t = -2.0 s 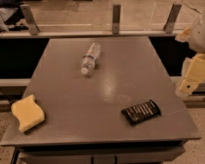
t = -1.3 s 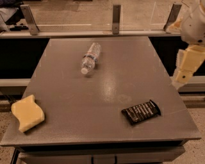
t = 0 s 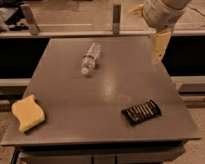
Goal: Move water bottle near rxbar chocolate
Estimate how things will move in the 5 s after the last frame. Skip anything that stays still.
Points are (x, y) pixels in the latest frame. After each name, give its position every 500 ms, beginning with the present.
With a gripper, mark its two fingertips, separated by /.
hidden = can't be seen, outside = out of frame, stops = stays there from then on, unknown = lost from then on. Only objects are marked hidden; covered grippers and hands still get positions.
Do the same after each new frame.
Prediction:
clear plastic water bottle: (91, 58) (91, 58) (91, 58) (91, 58) (91, 58) (91, 58) (91, 58) (91, 58) (91, 58) (88, 58) (87, 57)
robot gripper: (127, 12)/(155, 63) (112, 22)/(147, 63) (95, 33)/(135, 62) (85, 44)/(127, 66) (76, 52)/(119, 69) (70, 58)/(112, 70) (65, 60)/(108, 69) (64, 59)/(106, 67) (63, 57)/(105, 64) (73, 60)/(98, 65) (77, 62)/(95, 65)

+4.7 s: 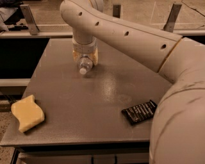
clear plastic water bottle: (87, 58) (87, 57) (87, 57) (95, 56) (102, 60) (106, 64) (109, 71) (114, 79) (117, 82) (118, 83) (119, 83)
robot gripper: (76, 61)/(96, 65) (77, 62)/(95, 65) (79, 62)/(94, 64) (87, 62)/(102, 64) (92, 66)/(110, 69) (95, 70)/(114, 74) (98, 76)/(118, 79) (104, 83)/(124, 86) (107, 86)/(127, 88) (108, 88)/(128, 88) (109, 89)/(129, 88)

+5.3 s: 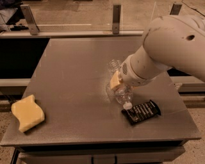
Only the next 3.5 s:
clear plastic water bottle: (121, 84) (125, 84) (126, 84) (125, 86) (119, 85) (111, 85) (104, 86) (115, 85)
robot gripper: (111, 89)/(132, 88) (116, 90)/(136, 89) (116, 90)/(137, 88) (109, 88)/(142, 88) (98, 84)/(151, 88) (111, 64)/(163, 82) (125, 44)/(175, 76) (126, 42)/(176, 78)

